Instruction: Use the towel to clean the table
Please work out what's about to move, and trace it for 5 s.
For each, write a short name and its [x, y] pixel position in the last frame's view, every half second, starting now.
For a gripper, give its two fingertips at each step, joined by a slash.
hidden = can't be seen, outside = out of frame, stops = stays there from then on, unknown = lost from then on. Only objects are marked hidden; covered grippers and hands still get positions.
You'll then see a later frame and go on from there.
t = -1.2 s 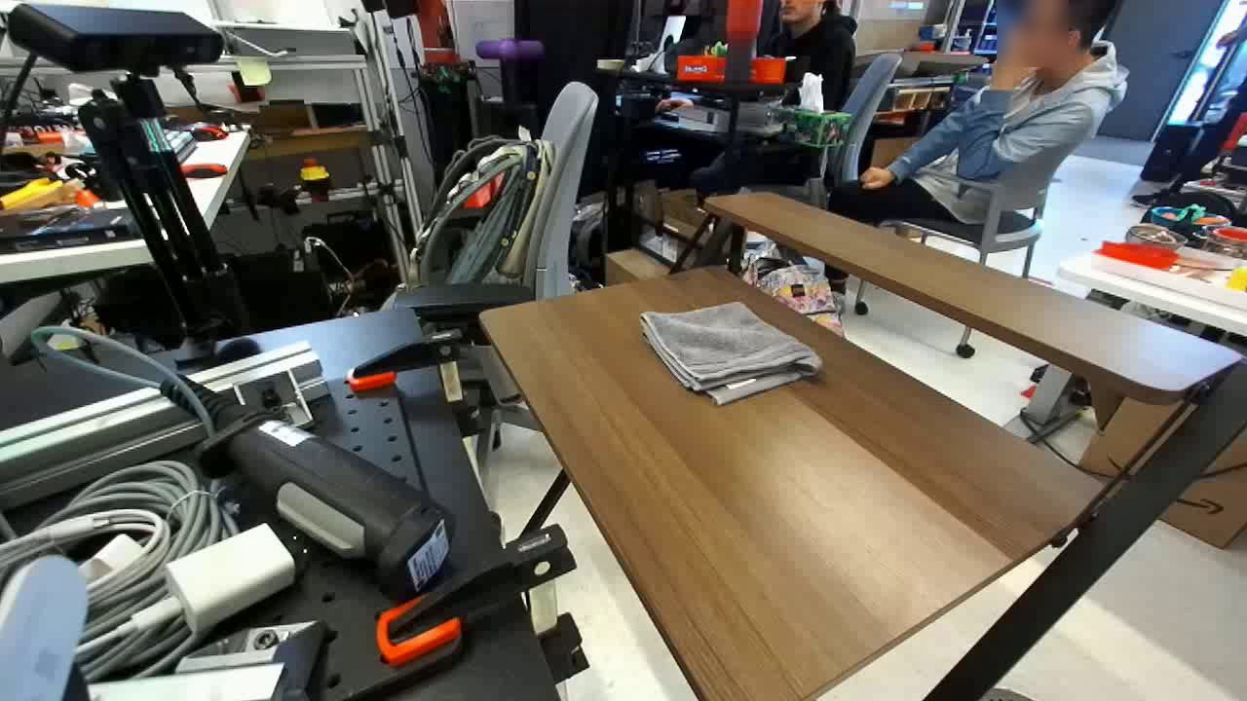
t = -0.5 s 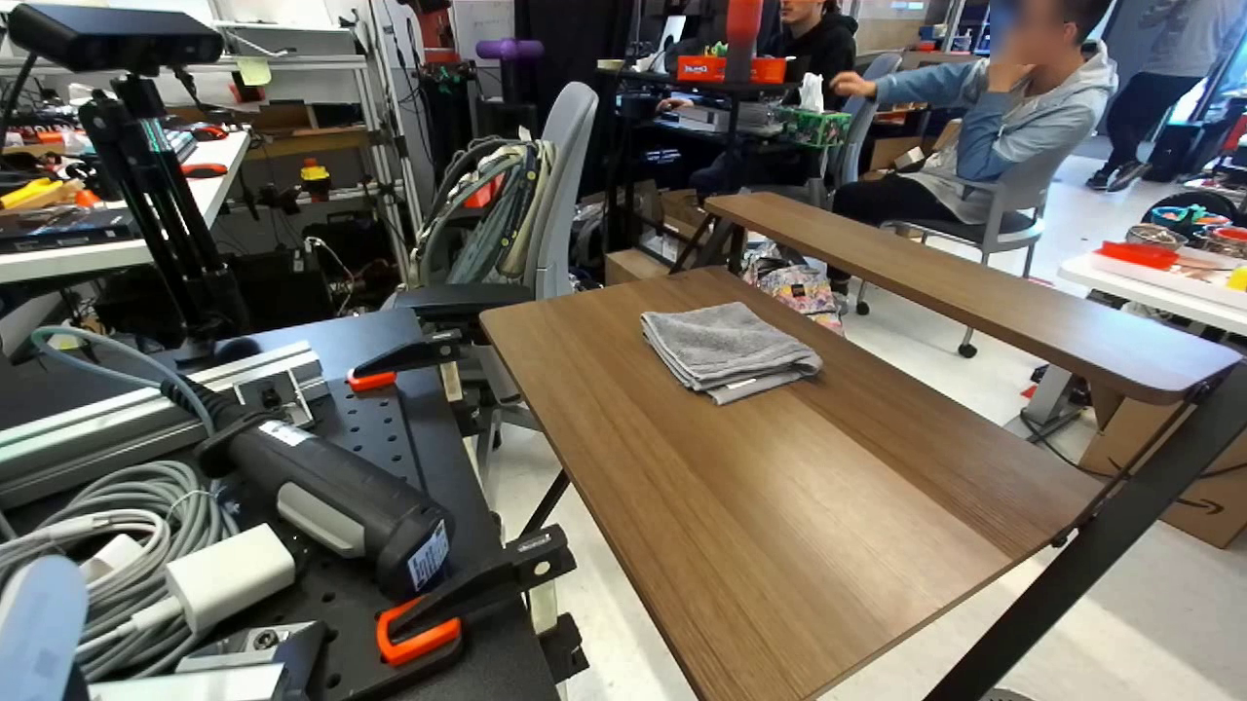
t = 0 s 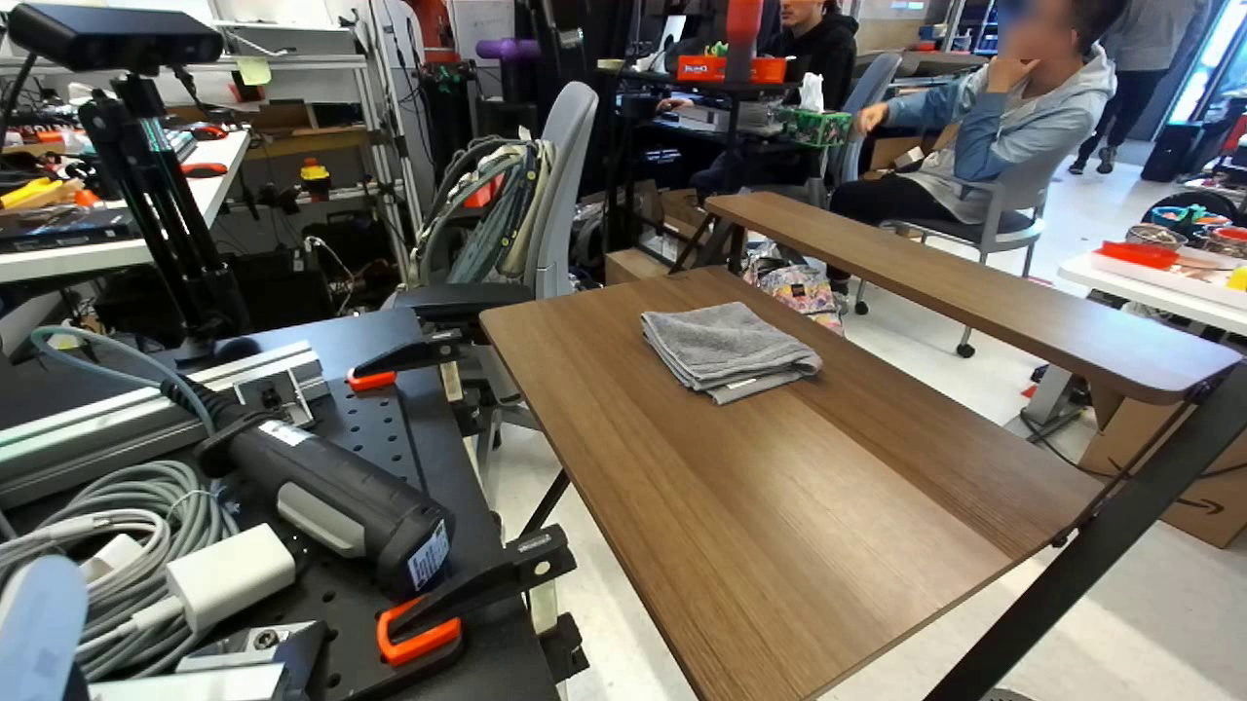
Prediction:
folded grey towel: [729, 350] [729, 350] [729, 350] [729, 351] [731, 353] [735, 356] [773, 379] [840, 429] stops
gripper: [575, 75]/[554, 54] [665, 180]/[648, 153] [680, 272]/[667, 244] [702, 314]/[689, 286] [723, 348]/[709, 319] [736, 372]/[721, 341] [773, 399]/[756, 364] [841, 460]/[821, 417] [846, 437]/[822, 395] [847, 408]/[820, 364] [835, 454]/[810, 405]

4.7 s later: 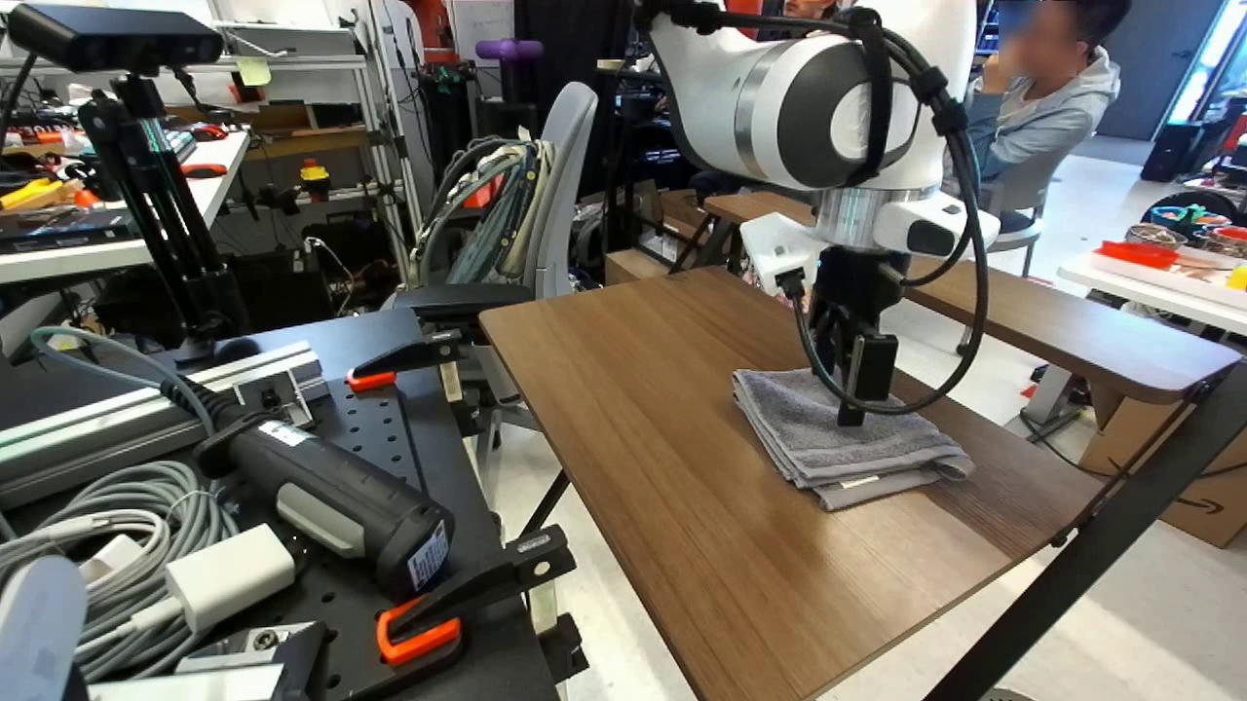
folded grey towel: [848, 434] [833, 430] [781, 399] [725, 357] [685, 332] [678, 327] [678, 327] [678, 327] [691, 331] [722, 353] [763, 385]
gripper: [848, 423]/[822, 376] [825, 457]/[799, 408] [774, 422]/[748, 380] [718, 376]/[698, 343] [676, 346]/[662, 317] [646, 303]/[634, 274] [654, 305]/[647, 274] [672, 327]/[666, 293] [686, 341]/[680, 307] [723, 369]/[717, 332] [787, 421]/[777, 380]

